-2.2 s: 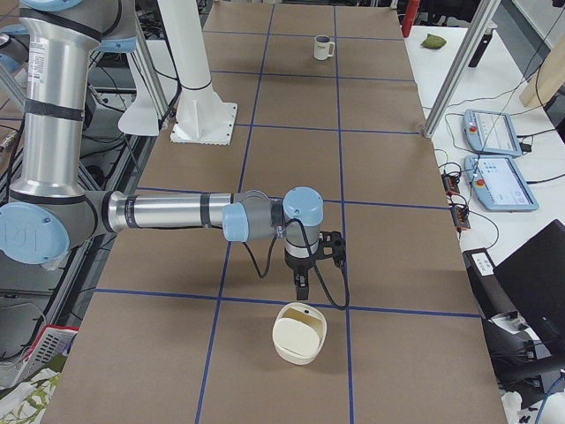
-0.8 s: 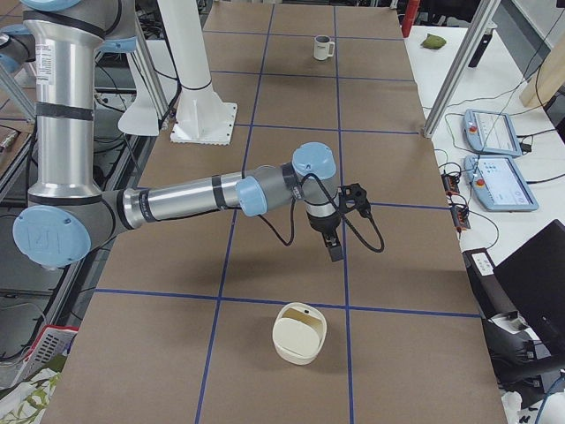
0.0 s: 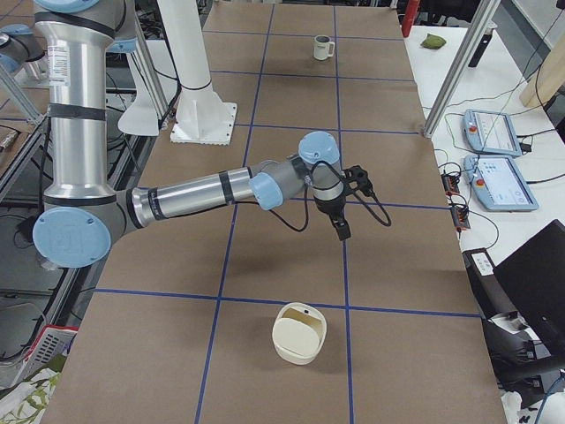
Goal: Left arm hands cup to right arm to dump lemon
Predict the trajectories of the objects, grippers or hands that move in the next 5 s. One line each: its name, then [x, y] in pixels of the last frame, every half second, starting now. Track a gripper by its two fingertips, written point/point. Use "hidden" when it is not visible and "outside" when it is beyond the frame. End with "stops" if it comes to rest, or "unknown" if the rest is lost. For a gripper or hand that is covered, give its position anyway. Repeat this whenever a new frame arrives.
white mug: [323, 48] [323, 48] [323, 48] [324, 48] [324, 48] [325, 43] [334, 44] [345, 47] [357, 51] [360, 57] [357, 64]
robot's left gripper: [332, 2]/[326, 9] [331, 23]/[329, 31] [329, 31]/[327, 38] [327, 37]/[326, 41] [326, 39]/[326, 39] [325, 35]/[325, 35] [335, 28]/[335, 28] [348, 29]/[348, 29] [358, 38]/[358, 38] [358, 50]/[358, 50] [353, 60]/[353, 60]
robot's right gripper: [332, 210]/[345, 233] [333, 195]/[345, 215] [333, 193]/[345, 214] [333, 194]/[345, 214] [334, 193]/[345, 214] [345, 172]/[359, 190] [355, 141]/[372, 154] [359, 118]/[376, 126] [355, 103]/[371, 108] [343, 86]/[357, 91] [337, 81]/[350, 85]

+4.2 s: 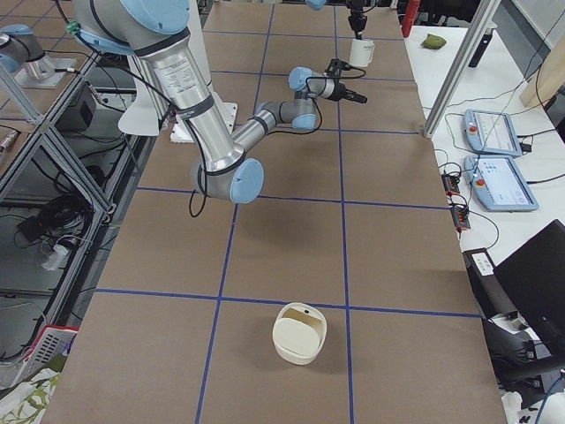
white mug: [362, 52] [359, 60] [356, 68] [353, 72] [351, 73] [348, 75] [345, 76] [343, 77] stops
robot's left gripper: [359, 43]/[359, 43] [356, 55]/[356, 55] [351, 61]/[351, 61] [349, 63]/[349, 63] [347, 63]/[347, 63] [344, 65]/[344, 65] [341, 67]/[341, 67] [338, 67]/[338, 67] [337, 68]/[337, 68] [336, 68]/[336, 68] [336, 57]/[341, 58]
robot's right gripper: [350, 96]/[365, 101] [339, 82]/[353, 87] [335, 80]/[349, 85] [333, 80]/[348, 85] [333, 80]/[347, 85] [333, 81]/[347, 86] stops

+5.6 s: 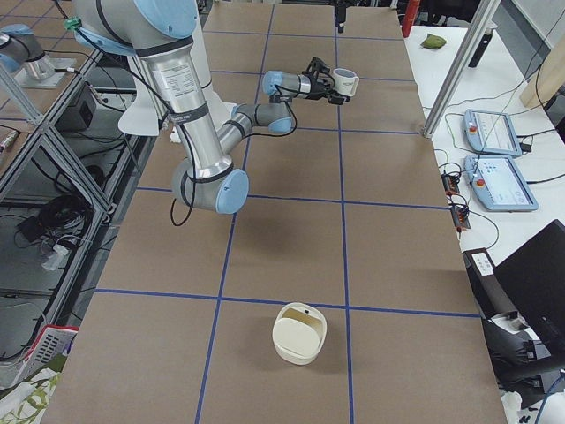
white mug: [345, 84] [342, 99] [338, 114] [329, 151] [320, 192] [312, 240] [307, 260] [304, 266] [300, 273] [300, 277] [302, 278]
yellow-green lemon: hidden hidden hidden hidden [316, 196] [308, 240] [304, 263] [302, 276] [299, 290] hidden hidden
robot's left gripper: [339, 29]/[341, 34] [342, 8]/[338, 15] outside/[334, 6] stops
robot's right gripper: [339, 89]/[349, 99] [341, 99]/[350, 112] [334, 116]/[341, 133] [326, 145]/[331, 167] [322, 186]/[324, 212] [316, 230]/[315, 258] [314, 246]/[311, 270] [309, 243]/[306, 259] [305, 252]/[301, 261] [311, 269]/[306, 271] [316, 270]/[310, 266]

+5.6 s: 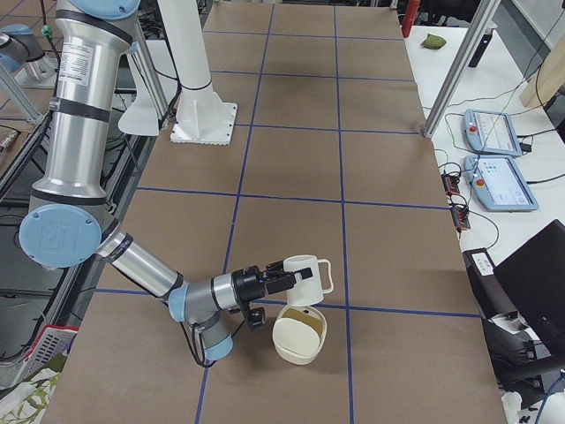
white mug: [305, 280] [304, 279] [304, 279] [303, 278] [300, 278] [297, 275] [299, 268] [308, 258] [319, 247] [341, 215] [364, 174]
robot's left gripper: outside/[335, 2] outside/[335, 3] outside/[335, 3] outside/[335, 3] outside/[335, 3] outside/[335, 3] outside/[335, 3] outside/[335, 3] outside/[335, 3] outside/[339, 3] [345, 11]/[343, 19]
robot's right gripper: [314, 271]/[310, 262] [314, 272]/[310, 260] [314, 272]/[310, 259] [313, 270]/[309, 256] [309, 270]/[305, 254] [305, 262]/[300, 256] [304, 250]/[300, 261] [307, 239]/[305, 263] [319, 232]/[321, 261] [345, 219]/[353, 243] [376, 182]/[389, 198]

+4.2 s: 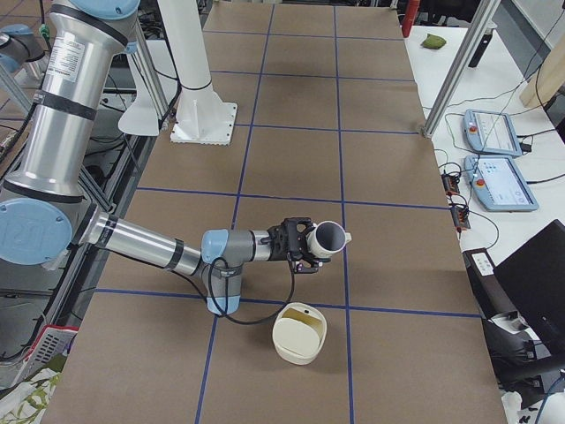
white mug: [328, 239] [350, 198] [373, 157] [379, 125] [367, 103] [359, 92] [354, 92] [350, 91] [347, 90] stops
robot's left gripper: outside/[336, 3] outside/[341, 7] [344, 22]/[343, 28] [342, 35]/[344, 40] [347, 53]/[352, 55] [347, 63]/[355, 63] [345, 68]/[354, 69] [342, 75]/[349, 76] [341, 79]/[346, 80] stops
robot's right gripper: [326, 231]/[331, 258] [360, 207]/[372, 227] [380, 163]/[393, 176] [371, 119]/[380, 127] [362, 102]/[371, 109] [355, 99]/[362, 105] [349, 102]/[356, 104] [346, 99]/[353, 102] [345, 96]/[353, 99] stops

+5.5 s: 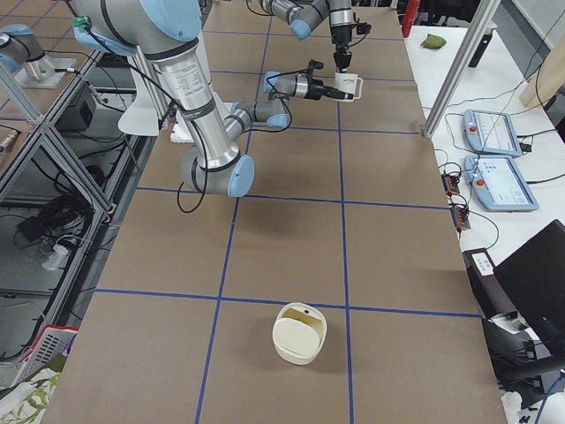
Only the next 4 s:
white mug: [347, 87] [347, 87] [347, 87] [347, 87] [349, 86] [353, 83] [356, 80] hidden [332, 54]
robot's left gripper: [342, 81]/[343, 81] [343, 81]/[343, 81] [343, 80]/[343, 81] [343, 80]/[344, 80] [345, 79]/[346, 79] [348, 77]/[349, 77] [352, 70]/[352, 70] [346, 63]/[347, 63] [335, 50]/[335, 51]
robot's right gripper: [345, 94]/[353, 97] [344, 95]/[352, 99] [335, 93]/[343, 97] [317, 83]/[325, 88] [320, 80]/[328, 87] [343, 86]/[352, 91] [372, 108]/[383, 117] [379, 137]/[389, 151] [380, 159]/[385, 179]

